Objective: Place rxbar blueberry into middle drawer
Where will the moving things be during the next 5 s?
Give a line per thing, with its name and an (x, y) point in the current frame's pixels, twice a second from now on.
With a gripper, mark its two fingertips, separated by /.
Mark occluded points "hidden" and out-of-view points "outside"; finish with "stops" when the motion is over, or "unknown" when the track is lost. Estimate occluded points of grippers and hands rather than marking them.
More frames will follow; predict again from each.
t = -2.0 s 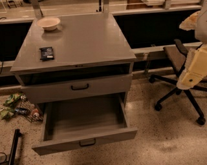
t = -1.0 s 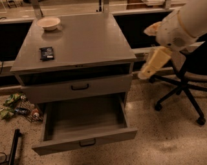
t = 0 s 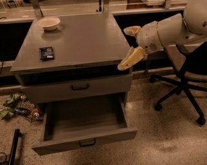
robot gripper with yellow fingers: (119, 68)/(124, 31) (106, 56)/(112, 23) (92, 54)/(99, 25) (79, 57)/(88, 30) (71, 61)/(79, 34) (61, 64)/(71, 37) (49, 61)/(63, 37) (41, 58)/(59, 37) (37, 56)/(56, 37) (37, 58)/(56, 38) (38, 58)/(56, 40)

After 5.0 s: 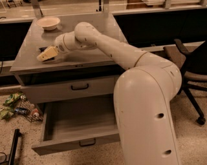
dark blue snack bar: (47, 54) (47, 54) (48, 53) (48, 52) (47, 52) (46, 50) (42, 46) (34, 38) (32, 38) (39, 46) (51, 60)
robot gripper with yellow fingers: (38, 58)/(56, 40) (38, 59)/(54, 41) (38, 59)/(53, 43) (39, 58)/(52, 44) (39, 57)/(50, 45) (38, 55)/(48, 44) (35, 53)/(44, 39) (28, 47)/(35, 29) (26, 47)/(34, 29) (33, 56)/(42, 36) (44, 69)/(52, 50)

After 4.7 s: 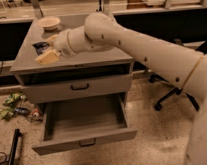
dark blue snack bar: (43, 51) (55, 64) (63, 79) (71, 94) (78, 110) (89, 109) (100, 109) (99, 108) (95, 112) (92, 115) (91, 118)
robot gripper with yellow fingers: (36, 60)/(45, 41) (48, 73)/(56, 54) (56, 89)/(64, 69) (63, 105)/(71, 84) (70, 121)/(79, 99) (83, 119)/(89, 100) (95, 116)/(100, 101) (95, 115)/(100, 101) (91, 118)/(97, 104) (87, 121)/(94, 108) (86, 125)/(93, 112)

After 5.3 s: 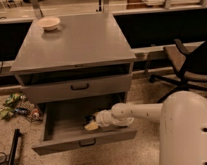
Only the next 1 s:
dark blue snack bar: (91, 121) (92, 122) (93, 126)
robot gripper with yellow fingers: (85, 127)/(93, 115) (85, 126)/(94, 113) (85, 124)/(94, 110)

